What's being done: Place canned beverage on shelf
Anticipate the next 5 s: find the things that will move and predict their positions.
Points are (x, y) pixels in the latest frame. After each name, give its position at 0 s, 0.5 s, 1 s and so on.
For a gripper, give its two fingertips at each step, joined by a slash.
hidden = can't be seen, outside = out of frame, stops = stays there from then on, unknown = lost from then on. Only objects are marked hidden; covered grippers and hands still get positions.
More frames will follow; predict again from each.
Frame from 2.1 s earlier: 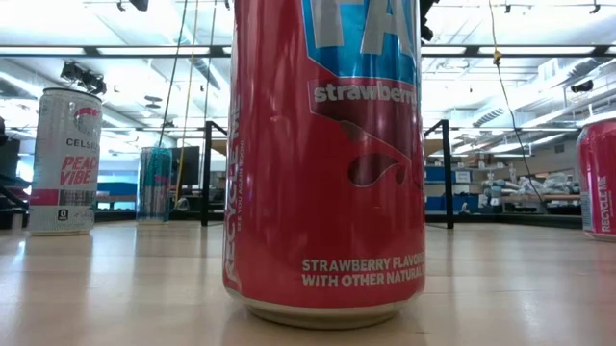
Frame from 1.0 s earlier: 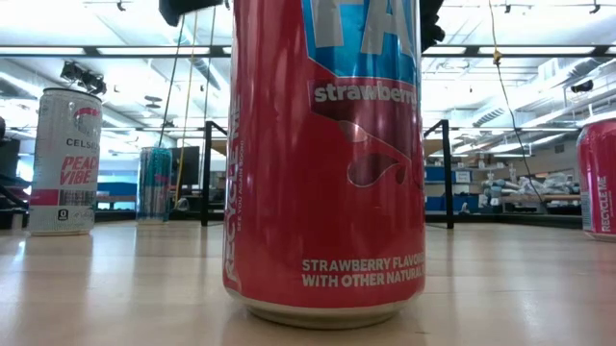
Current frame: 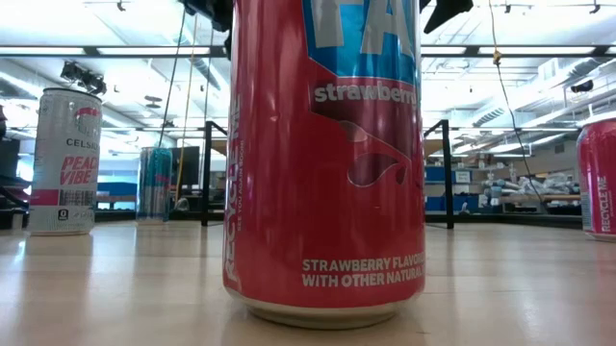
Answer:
robot's left gripper: (290, 53)/(293, 26) (309, 79)/(313, 53) (314, 112)/(319, 91) (320, 110)/(325, 89) (321, 108)/(325, 85) (321, 107)/(325, 85) (321, 106)/(326, 83) (322, 102)/(324, 76) (323, 102)/(324, 75) (324, 100)/(324, 74) (329, 94)/(328, 68)

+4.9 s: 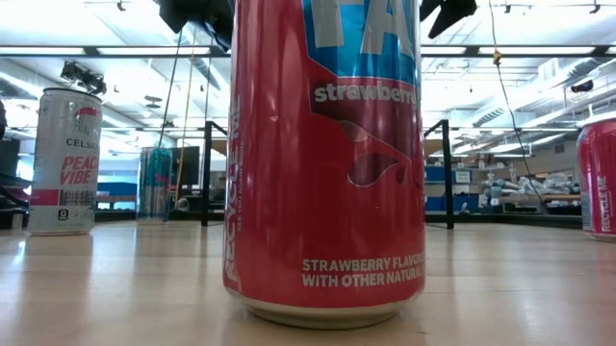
robot's left gripper: (329, 94)/(328, 68) (328, 95)/(329, 69) (327, 100)/(330, 78) (327, 101)/(330, 79) (327, 101)/(329, 74) (327, 101)/(328, 73) (333, 92)/(337, 59) (339, 76)/(343, 34) (336, 79)/(338, 38) (327, 58)/(326, 28) (320, 66)/(322, 42)

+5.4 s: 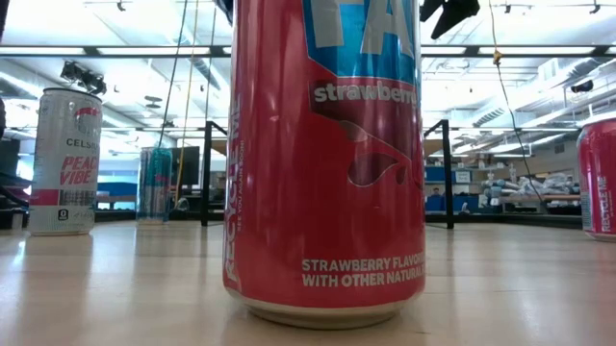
robot's left gripper: (329, 98)/(332, 78) (334, 99)/(339, 79) (331, 96)/(334, 76) (322, 99)/(325, 81) (323, 102)/(326, 85) (323, 94)/(328, 73) (325, 93)/(330, 73) (326, 92)/(332, 71) (321, 98)/(328, 77) (316, 105)/(323, 73) (324, 121)/(331, 95)
robot's right gripper: (421, 21)/(433, 39) (421, 21)/(433, 39) (422, 21)/(433, 39) (422, 21)/(433, 39) (422, 21)/(433, 39) (421, 21)/(433, 39) (415, 18)/(427, 36) outside/(400, 17) outside outside outside

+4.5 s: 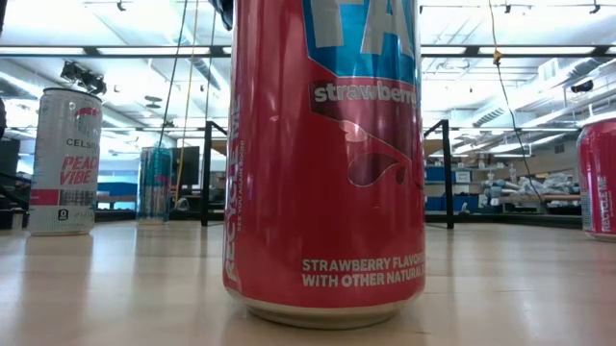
robot's left gripper: (316, 105)/(323, 73) (324, 121)/(331, 95) (325, 139)/(334, 118) (321, 140)/(327, 125) (316, 126)/(322, 110) (329, 88)/(334, 69) (329, 57)/(336, 37) (319, 54)/(327, 37) (307, 42)/(316, 29) (296, 60)/(306, 49) (291, 80)/(302, 70)
robot's right gripper: outside outside outside outside outside outside outside outside/(395, 13) outside/(395, 13) outside/(390, 22) outside/(388, 25)

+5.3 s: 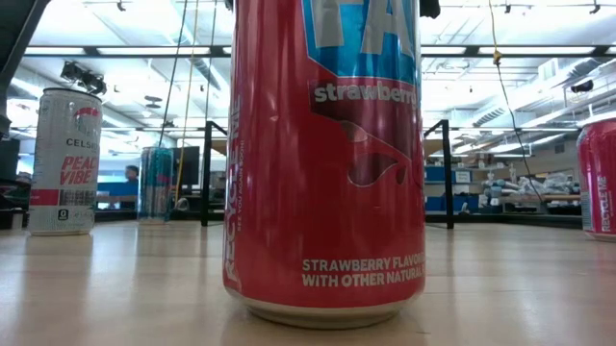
robot's left gripper: (288, 87)/(298, 77) (287, 88)/(299, 78) (287, 90)/(297, 80) (288, 88)/(298, 78) (279, 55)/(289, 42) (254, 35)/(263, 19) (247, 33)/(256, 17) stops
robot's right gripper: outside/(388, 25) outside/(388, 25) outside/(388, 24) outside/(382, 19) outside/(360, 25) (310, 27)/(321, 48) (286, 44)/(299, 62) (285, 50)/(297, 66) (283, 56)/(296, 71) (280, 68)/(294, 81) (284, 71)/(295, 80)

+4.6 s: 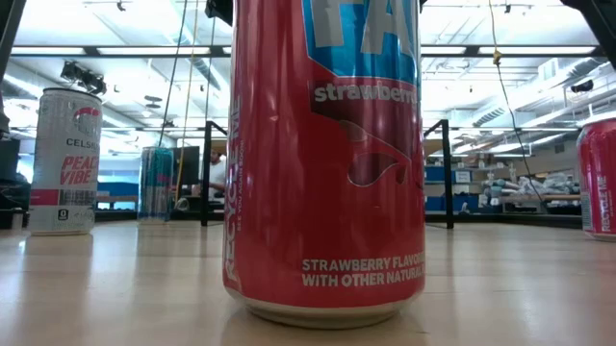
robot's left gripper: (247, 34)/(255, 17) (247, 34)/(254, 17) (243, 35)/(250, 19) (241, 36)/(248, 20) (241, 36)/(248, 20) (241, 36)/(249, 20) (241, 36)/(249, 20) (241, 36)/(249, 20) (241, 36)/(249, 20) (241, 36)/(249, 20) (236, 39)/(242, 23)
robot's right gripper: (281, 70)/(294, 83) (287, 73)/(298, 81) (306, 67)/(318, 74) (327, 61)/(340, 68) (335, 54)/(348, 62) (339, 73)/(354, 79) (340, 75)/(356, 81) (338, 80)/(354, 86) (339, 81)/(355, 87) (339, 72)/(354, 79) (351, 17)/(363, 32)

